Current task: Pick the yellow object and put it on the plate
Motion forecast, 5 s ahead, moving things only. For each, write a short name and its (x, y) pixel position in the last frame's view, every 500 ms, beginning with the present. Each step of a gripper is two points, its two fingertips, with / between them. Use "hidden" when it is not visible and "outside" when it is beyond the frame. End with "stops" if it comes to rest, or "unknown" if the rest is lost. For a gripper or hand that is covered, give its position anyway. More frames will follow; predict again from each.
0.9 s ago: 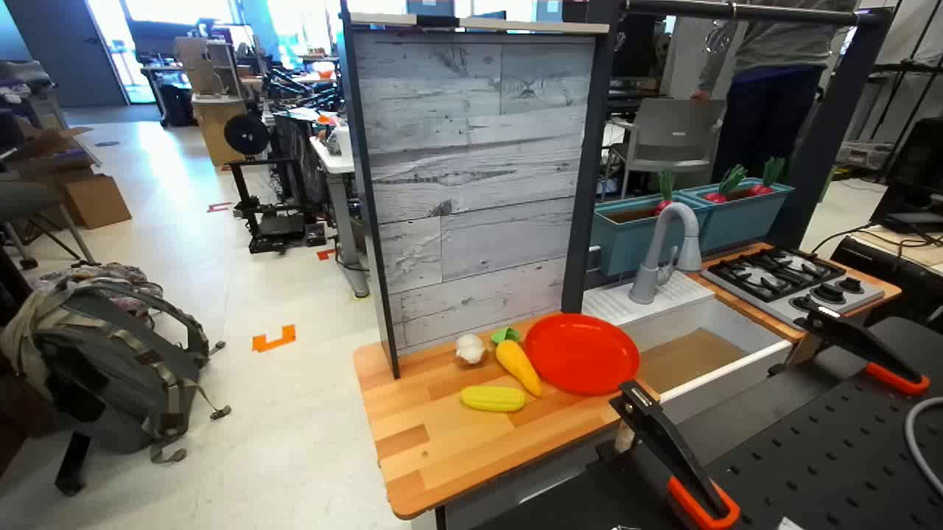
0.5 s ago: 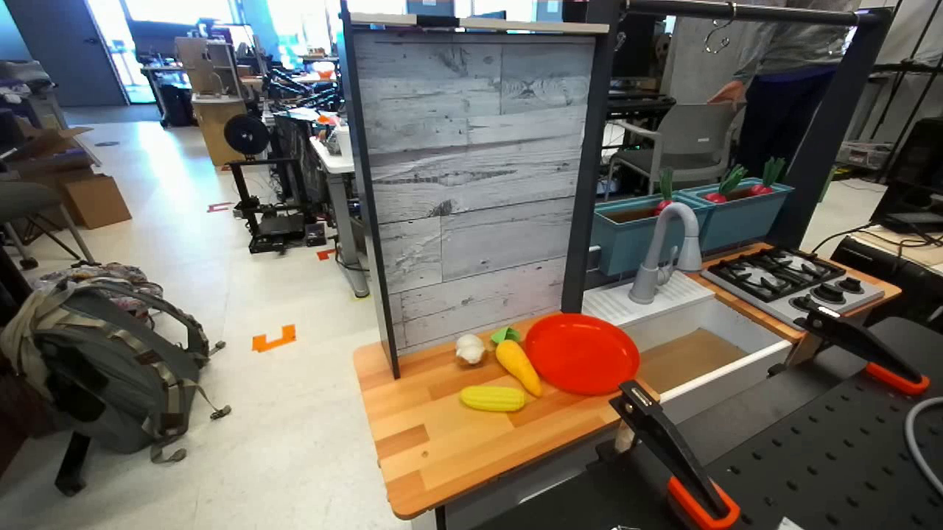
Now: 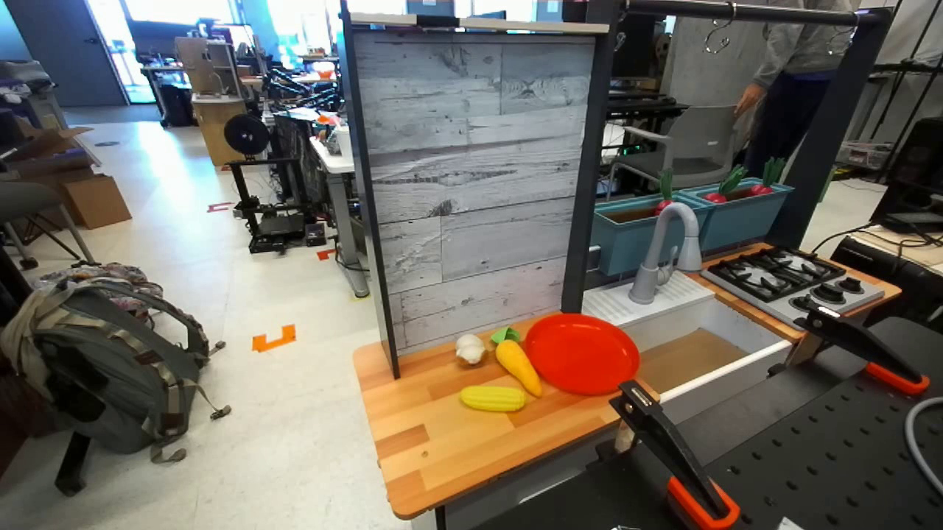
gripper: outside outside outside outside outside outside (855, 68)/(809, 76) (701, 180)/(655, 200) (613, 262)/(570, 292) (550, 318)/(512, 355) (523, 343)/(488, 380)

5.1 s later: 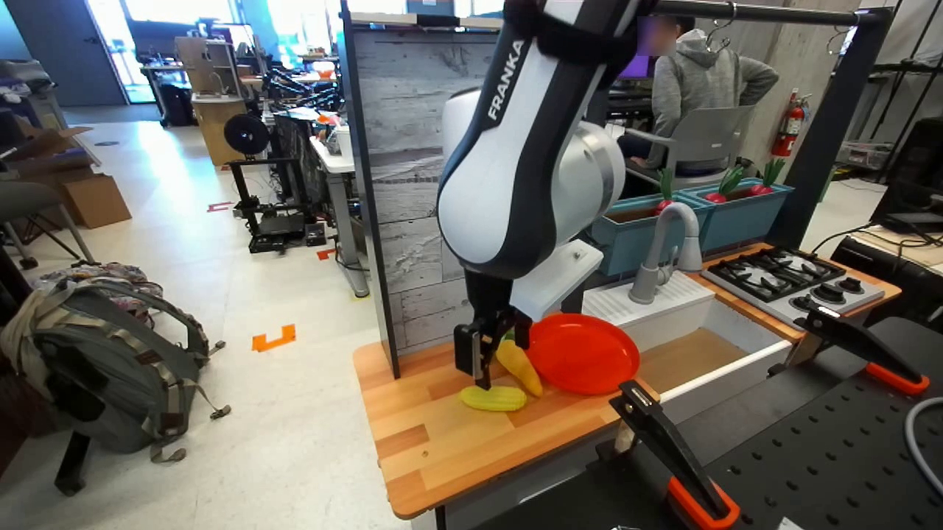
yellow toy corn cob: (492, 397) (492, 397) (494, 392) (496, 385) (495, 359) (531, 320) (570, 305) (583, 318) (581, 342) (572, 347) (570, 344)
gripper: (521, 347)/(485, 384) (507, 370)/(475, 409) (500, 381)/(486, 397) (493, 380)/(485, 389) (492, 353)/(483, 363) (528, 312)/(519, 320) (567, 298)/(557, 304) (582, 313)/(573, 318) (582, 335)/(570, 341) (588, 330)/(556, 348) (582, 308)/(543, 328)

